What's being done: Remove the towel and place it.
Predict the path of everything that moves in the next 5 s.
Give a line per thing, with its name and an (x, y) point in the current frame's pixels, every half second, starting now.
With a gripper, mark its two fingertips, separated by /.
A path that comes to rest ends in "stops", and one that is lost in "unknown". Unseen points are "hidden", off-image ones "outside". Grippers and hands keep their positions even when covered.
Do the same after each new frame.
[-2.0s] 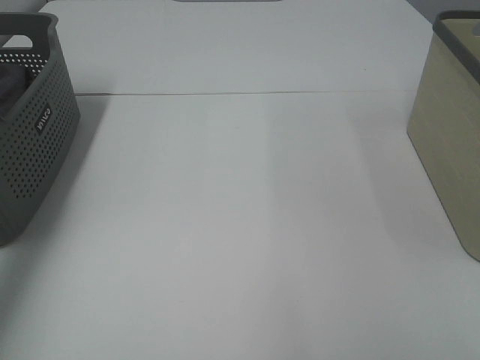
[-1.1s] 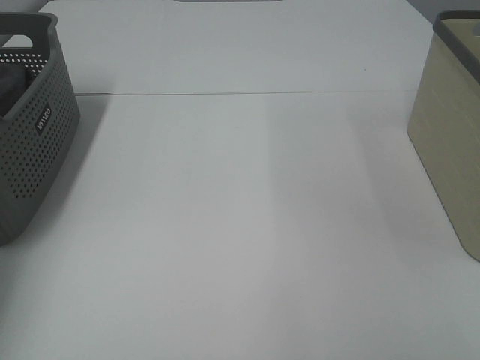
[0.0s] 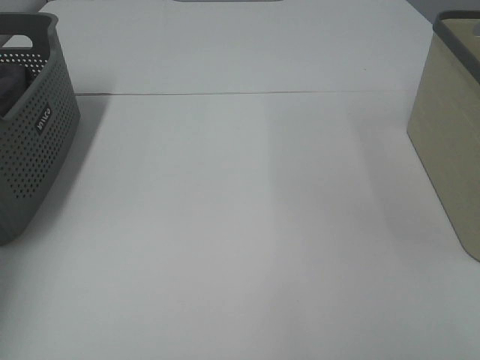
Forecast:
dark gray towel: (10, 86) (10, 86) (11, 84) (13, 69) (39, 55) (127, 53) (182, 62) (176, 64) (178, 69) (184, 75) (212, 67)
right gripper: outside outside outside outside outside outside (350, 131)/(388, 85) (277, 144)/(317, 90) (260, 136)/(283, 104) (269, 126)/(271, 119) (309, 95)/(311, 88)

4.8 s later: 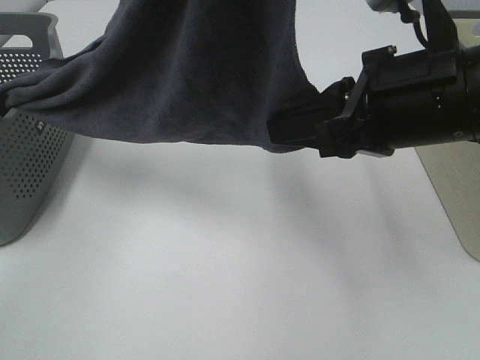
dark gray towel: (185, 76) (254, 54) (279, 66) (296, 79) (245, 79) (237, 79) (231, 61) (239, 55) (244, 55) (248, 63) (249, 73)
right gripper: (270, 132)/(271, 124) (368, 40)/(370, 33) outside outside outside outside outside outside outside outside outside

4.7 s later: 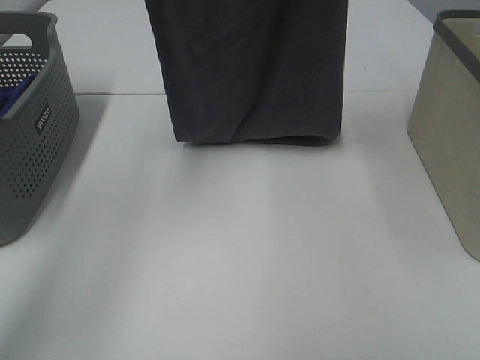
dark gray towel: (251, 69) (247, 76) (240, 82) (244, 86) (257, 90) (259, 120) (258, 167) (257, 162) (259, 126) (262, 90) (253, 72)

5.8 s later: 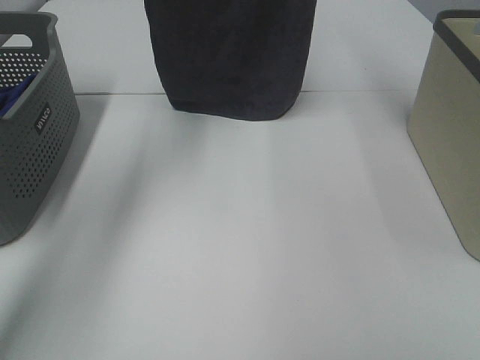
dark gray towel: (231, 56) (234, 56) (233, 56) (235, 58) (232, 62) (243, 69) (242, 71) (240, 85) (242, 144) (248, 223) (263, 272)

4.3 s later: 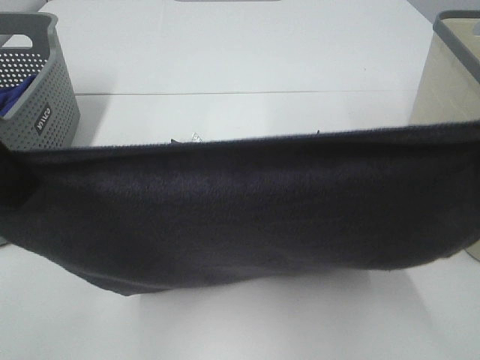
dark gray towel: (244, 206) (258, 255) (265, 268) (269, 264) stops
left gripper: (25, 200)/(36, 187) outside outside outside outside outside (186, 314)/(205, 310) (164, 224)/(183, 215) (148, 181)/(181, 177) (132, 139)/(180, 138) (124, 147)/(172, 144)
right gripper: outside outside outside outside outside outside (428, 274)/(473, 280) (392, 170)/(448, 172) (358, 139)/(405, 137) (324, 109)/(363, 103) (330, 118)/(367, 115)

